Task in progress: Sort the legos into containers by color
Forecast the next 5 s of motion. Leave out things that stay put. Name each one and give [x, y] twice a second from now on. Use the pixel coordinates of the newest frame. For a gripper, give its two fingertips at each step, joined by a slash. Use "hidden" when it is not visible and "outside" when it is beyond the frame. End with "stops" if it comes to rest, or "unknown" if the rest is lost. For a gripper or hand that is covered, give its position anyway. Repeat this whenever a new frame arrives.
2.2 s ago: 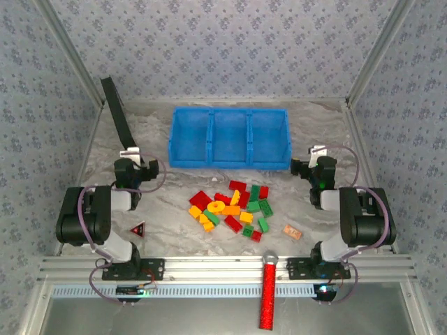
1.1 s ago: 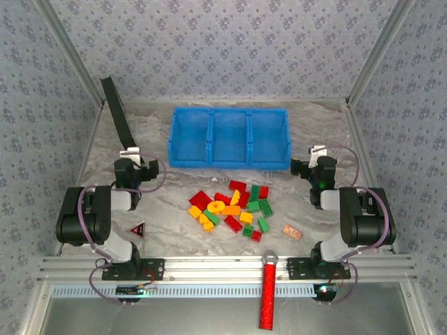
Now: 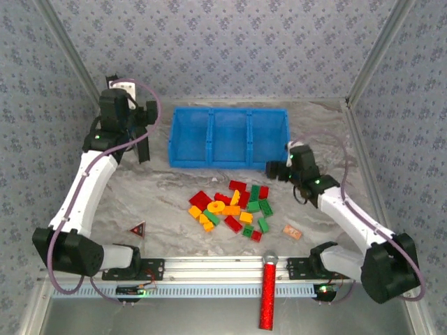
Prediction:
small green lego brick: [263, 225] [263, 225] hidden hidden hidden hidden hidden hidden hidden [259, 150] [258, 151]
robot's left gripper: [120, 105]/[150, 104] [131, 138]/[160, 142] [135, 152]/[163, 156] [137, 163]/[165, 166] [138, 164]/[165, 167] [143, 175]/[170, 174] [160, 209]/[184, 200] [170, 219]/[191, 206] [179, 219]/[195, 209] [184, 221]/[199, 212] [186, 221]/[198, 213]
robot's right gripper: [271, 165]/[293, 165] [259, 212]/[279, 211] [260, 220]/[275, 219] [258, 220]/[270, 220] [261, 224]/[270, 224] [262, 210]/[270, 210] [259, 158]/[267, 156] [264, 138]/[271, 137] [258, 141]/[265, 141] stops

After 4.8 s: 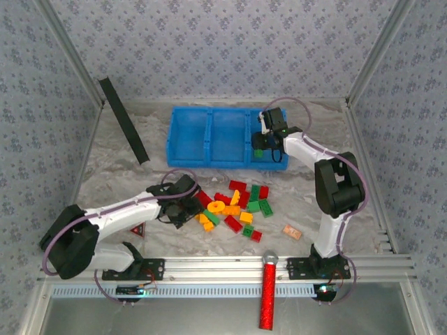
small yellow lego brick: [196, 215] [191, 220] [188, 221] [188, 221] [187, 222] [182, 226] [183, 204] [176, 167] [176, 145] [180, 142] [182, 144]
robot's left gripper: [186, 221]/[199, 212] [180, 226]/[193, 217] [177, 221]/[192, 211] [177, 225]/[191, 214] [178, 227]/[191, 217] [179, 227]/[185, 223] [180, 202]/[185, 199] [172, 166]/[179, 163] [174, 142]/[181, 140] [175, 139]/[181, 137] [176, 145]/[183, 142]
robot's right gripper: [256, 141]/[267, 140] [255, 140]/[266, 139] [255, 140]/[265, 139] [254, 141]/[266, 139] [253, 143]/[265, 141] [260, 152]/[274, 150] [261, 185]/[277, 183] [251, 201]/[267, 199] [249, 218]/[265, 217] [254, 231]/[269, 235] [252, 232]/[266, 236]

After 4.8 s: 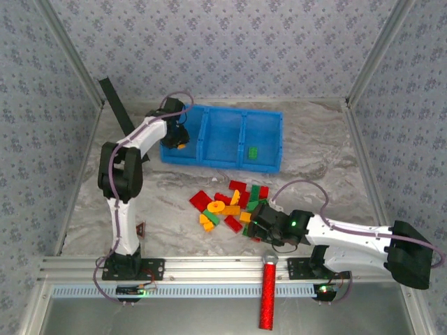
small red lego brick: [256, 236] hidden hidden hidden [261, 237] hidden [260, 229] hidden hidden hidden [212, 151]
square green lego brick: [248, 230] [251, 230] [254, 229] [256, 225] hidden hidden hidden [258, 225] stops
robot's left gripper: [176, 145]/[182, 142] [176, 145]/[185, 142] [175, 134]/[188, 129] [174, 138]/[187, 134] [172, 139]/[186, 135] [172, 139]/[186, 135] [168, 151]/[184, 147] [168, 192]/[185, 185] [185, 216]/[201, 209] [189, 225]/[205, 221] [190, 225]/[207, 222]
robot's right gripper: [252, 231]/[266, 236] [254, 233]/[266, 237] [260, 234]/[268, 236] [262, 229]/[271, 230] [257, 230]/[269, 231] [258, 235]/[268, 235] [256, 232]/[264, 231] [247, 185]/[255, 184] [216, 140]/[224, 136] [210, 139]/[218, 136] [212, 143]/[221, 139]

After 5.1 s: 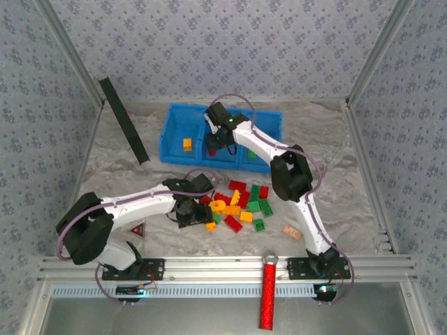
small yellow lego brick: [187, 144] [190, 147] [194, 149] stops
curved yellow lego piece: hidden hidden [205, 221] [203, 221] [200, 221] hidden hidden hidden hidden hidden [194, 144]
blue three-compartment bin: [221, 138] [225, 139] [229, 140] stops
robot's left gripper: [191, 225]/[207, 222] [193, 223]/[209, 220] [196, 223]/[212, 220] [199, 222]/[207, 221] [194, 222]/[202, 222] [192, 177]/[200, 175] [191, 145]/[199, 143] [191, 145]/[198, 142] [189, 147]/[198, 144] [188, 148]/[201, 143] [188, 135]/[202, 130]
robot's right gripper: [212, 145]/[223, 141] [220, 156]/[231, 152] [221, 157]/[233, 152] [218, 143]/[231, 138] [243, 183]/[256, 179] [235, 222]/[249, 215] [230, 235]/[243, 227] [229, 235]/[242, 227] [230, 236]/[243, 227] [229, 234]/[242, 225] [230, 232]/[241, 223]

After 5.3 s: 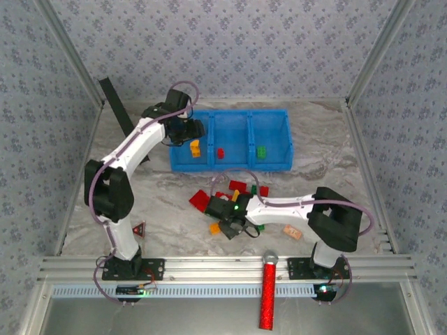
long red lego brick: hidden hidden [236, 186] [236, 154] hidden hidden hidden hidden [233, 157] stops
robot's left gripper: [186, 139]/[200, 134] [182, 141]/[196, 137] [179, 183]/[195, 181] [186, 213]/[202, 211] [197, 223]/[214, 220] [206, 227]/[223, 226] [207, 230]/[224, 230] [206, 232]/[218, 231] [207, 229]/[215, 229] [202, 196]/[209, 195] [186, 159]/[193, 158]
robot's right gripper: [230, 229]/[240, 221] [231, 228]/[237, 223] [245, 193]/[252, 191] [233, 154]/[239, 152] [224, 154]/[230, 151] [224, 156]/[230, 153] [224, 157]/[231, 153] [223, 157]/[233, 151] [231, 158]/[245, 151] [254, 195]/[270, 189] [260, 223]/[276, 217]

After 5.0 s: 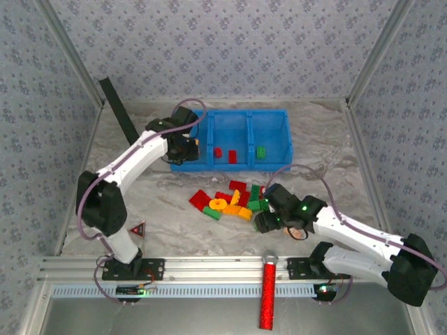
robot's left gripper: [186, 159]/[193, 158] [191, 144]/[197, 143] [188, 146]/[197, 145] [186, 144]/[198, 142] [176, 129]/[191, 127] [165, 137]/[181, 135] [157, 156]/[173, 154] [157, 197]/[173, 189] [182, 208]/[197, 200] [202, 192]/[217, 193] [213, 190]/[225, 201]
robot's right gripper: [260, 223]/[276, 217] [259, 223]/[276, 218] [258, 222]/[274, 217] [257, 223]/[273, 218] [254, 229]/[270, 224] [257, 226]/[265, 223] [263, 195]/[271, 194] [281, 160]/[288, 160] [272, 141]/[279, 141] [266, 141]/[273, 141] [263, 143]/[273, 143]

